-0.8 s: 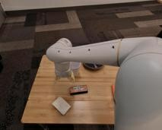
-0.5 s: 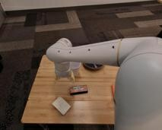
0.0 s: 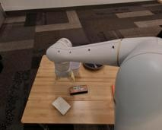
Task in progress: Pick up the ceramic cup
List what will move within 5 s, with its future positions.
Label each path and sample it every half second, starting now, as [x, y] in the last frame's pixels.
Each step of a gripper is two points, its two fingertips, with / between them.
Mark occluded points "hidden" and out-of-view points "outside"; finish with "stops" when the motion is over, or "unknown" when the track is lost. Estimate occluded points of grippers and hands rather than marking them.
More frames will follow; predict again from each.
robot's right gripper: [57, 85]/[73, 83] [57, 85]/[73, 83] [57, 85]/[73, 83] [57, 85]/[73, 83] [57, 85]/[73, 83] [57, 85]/[73, 83] [57, 85]/[73, 83] [57, 85]/[73, 83] [58, 83]/[74, 82] [61, 79]/[76, 77] [63, 76]/[78, 71]

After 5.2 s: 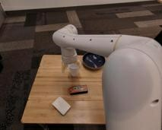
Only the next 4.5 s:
translucent white cup: [74, 68] [74, 68] [74, 68] [74, 68] [74, 68] [74, 68] [76, 67] [77, 64] [75, 58] [74, 54]
robot's right gripper: [64, 74]/[78, 69] [63, 72]/[76, 66] [63, 72]/[75, 66] [64, 73]/[75, 66] [65, 75]/[76, 68] [66, 75]/[74, 69] [70, 71]/[71, 70] [69, 67]/[70, 66] [66, 59]/[67, 58] [65, 58]/[67, 58]

